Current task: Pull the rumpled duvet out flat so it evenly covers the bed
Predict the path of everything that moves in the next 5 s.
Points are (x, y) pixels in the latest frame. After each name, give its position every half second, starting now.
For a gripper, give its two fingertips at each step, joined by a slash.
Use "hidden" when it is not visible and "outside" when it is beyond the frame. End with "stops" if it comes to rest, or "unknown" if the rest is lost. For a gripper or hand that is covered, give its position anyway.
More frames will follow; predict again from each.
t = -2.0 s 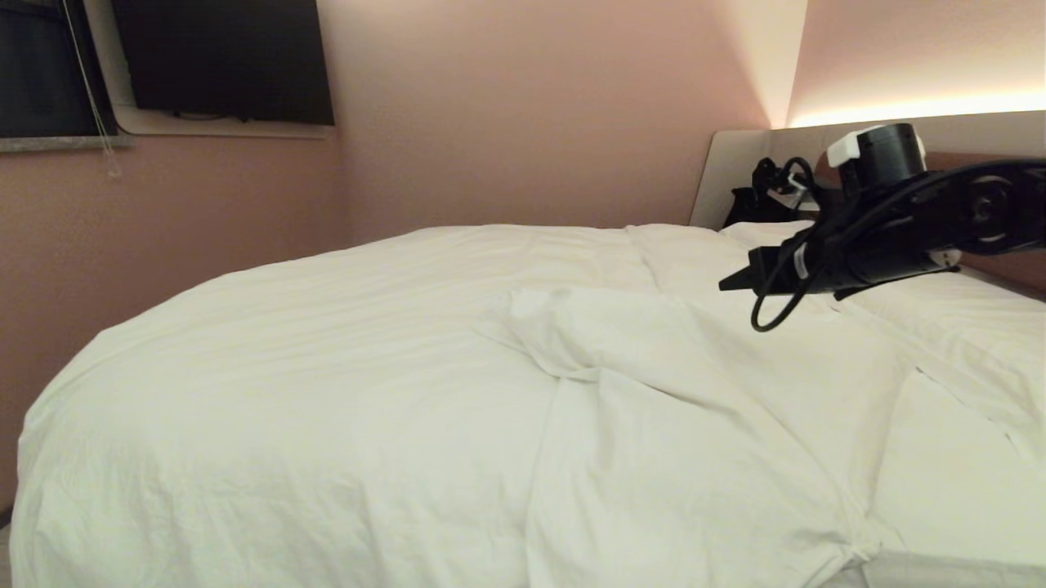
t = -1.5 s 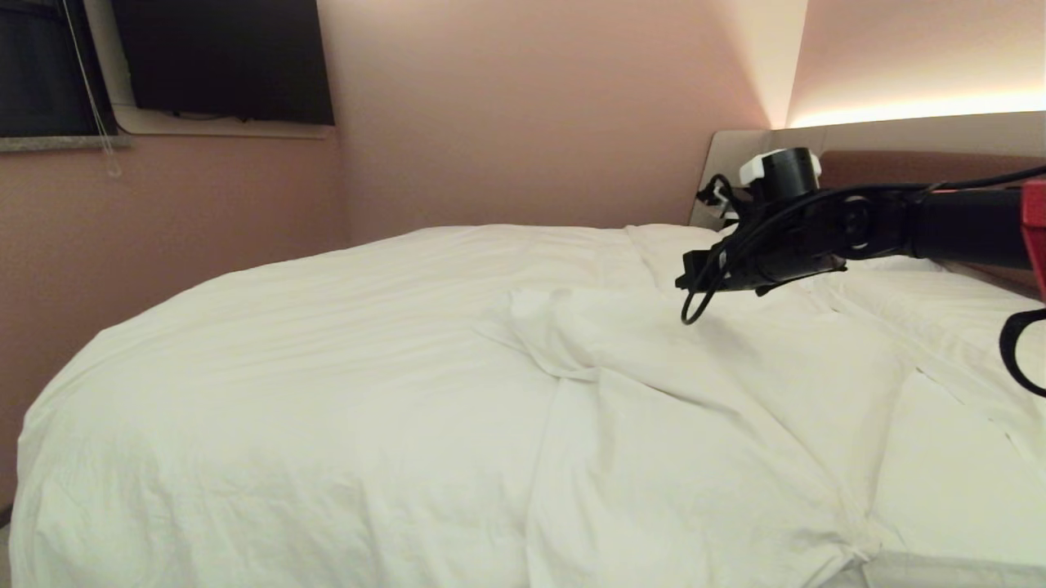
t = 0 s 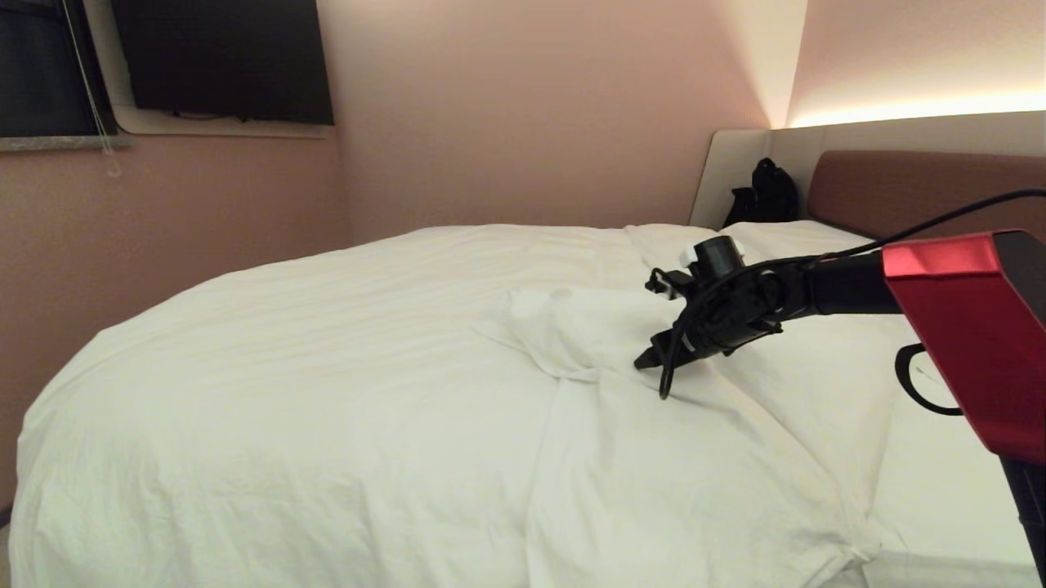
white duvet: (471, 418) (471, 419) (470, 420) (469, 420) (471, 420) (474, 419) (478, 419) (485, 420) (498, 421) (513, 423) (524, 425)
robot's right gripper: (640, 364)/(684, 348) (640, 399)/(683, 374) (640, 426)/(682, 402) (648, 430)/(676, 414) (665, 407)/(667, 407) (676, 381)/(678, 381) (703, 368)/(705, 367) (798, 400)/(800, 399) (874, 469)/(876, 468) (930, 528)/(932, 527) (939, 576)/(985, 564)

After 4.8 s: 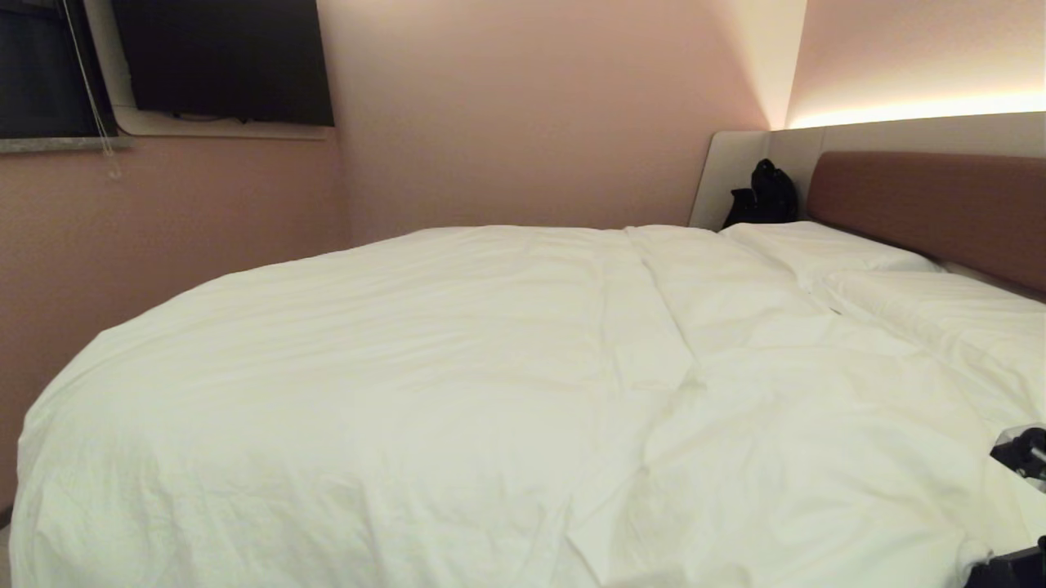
robot's right gripper: (948, 570)/(970, 565) (941, 577)/(1011, 559) (977, 516)/outside (970, 380)/(998, 375) (837, 350)/(838, 350) (821, 444)/(821, 444) (874, 472)/(874, 472) (899, 496)/(948, 515) (895, 481)/(966, 511) (866, 508)/(938, 537) (855, 529)/(929, 557)

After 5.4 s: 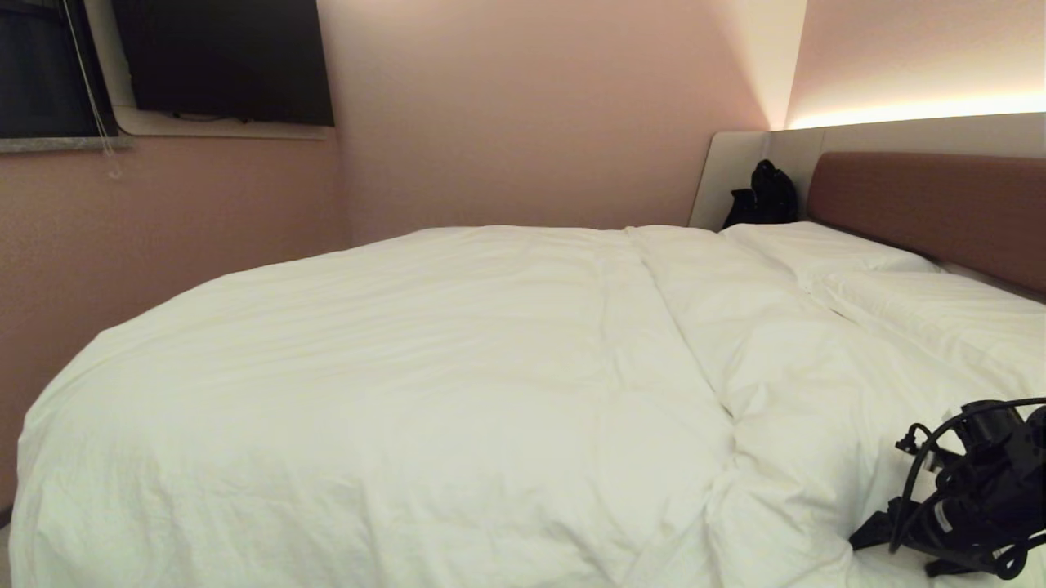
robot's right gripper: (847, 548)/(923, 573) (864, 555)/(906, 568) (890, 551)/(890, 551) (929, 538)/(930, 538) (1008, 551)/(1008, 551) (1044, 539)/(1044, 539) (1044, 523)/outside outside outside outside (979, 558)/(979, 558)

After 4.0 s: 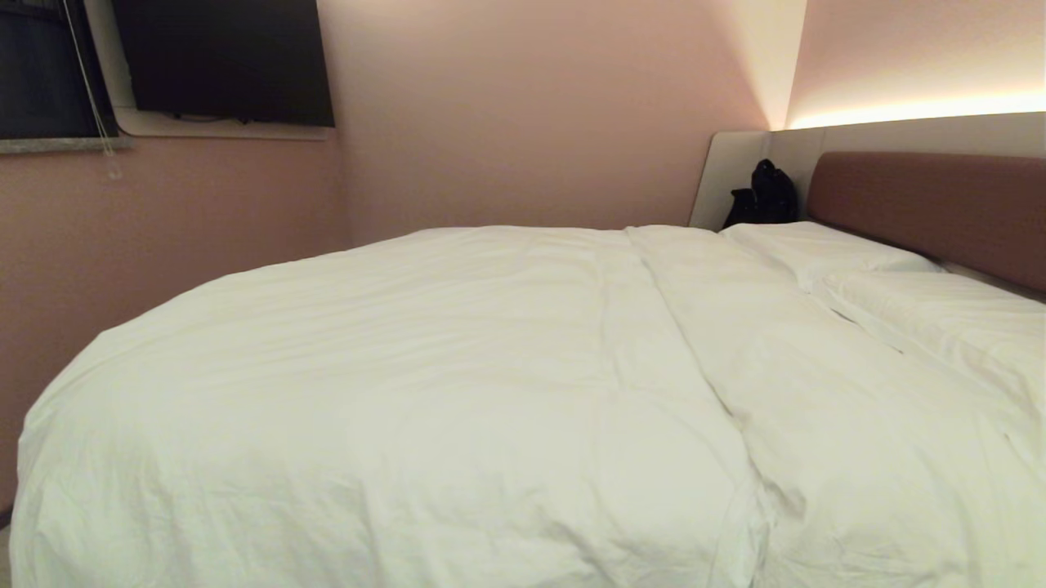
robot's right gripper: outside outside (979, 558)/(979, 558) outside outside (920, 561)/outside outside outside outside outside outside

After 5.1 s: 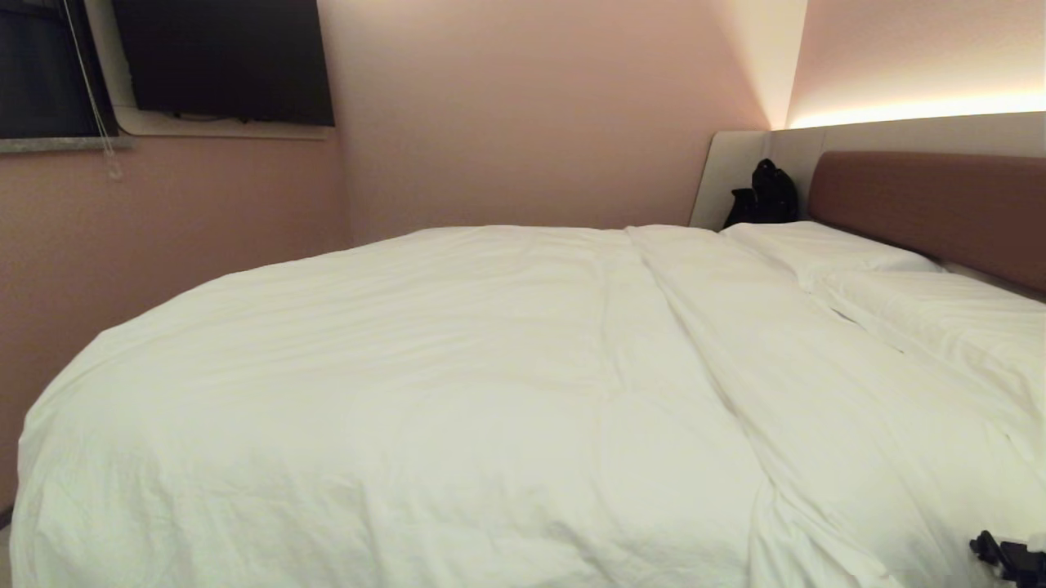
robot's right gripper: outside outside outside (911, 569)/(964, 575) (848, 505)/(901, 505) (854, 532)/(917, 540) (888, 556)/(958, 569) outside outside stops

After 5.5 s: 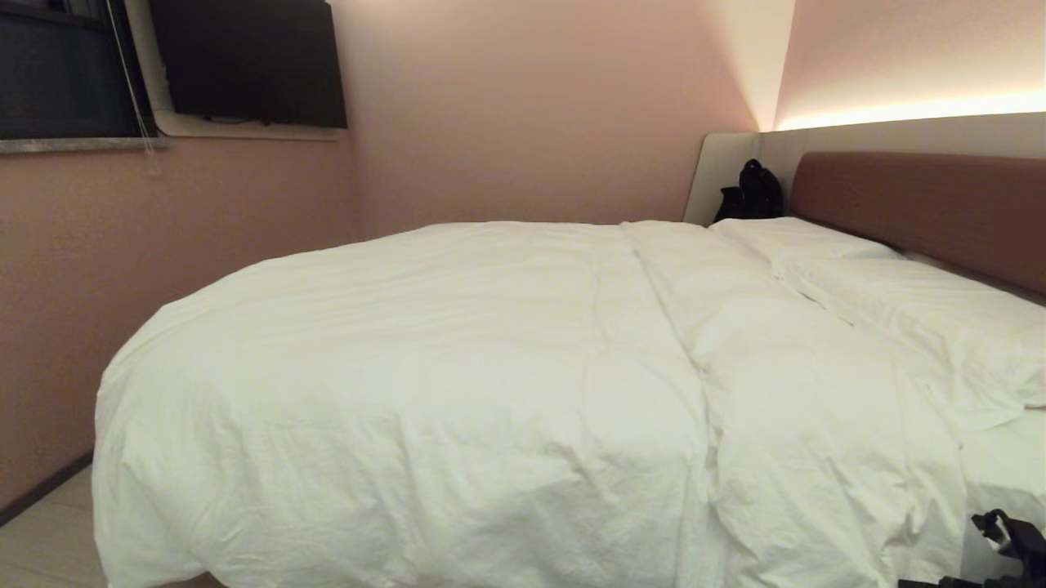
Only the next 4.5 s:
robot's right gripper: (891, 585)/outside (892, 507)/(963, 519) (920, 369)/(921, 369) (923, 265)/(924, 265) (903, 333)/(903, 333) (980, 454)/(981, 454) (1002, 482)/(1002, 482) (948, 462)/(948, 462) (931, 463)/(950, 462) (931, 461)/(985, 461)

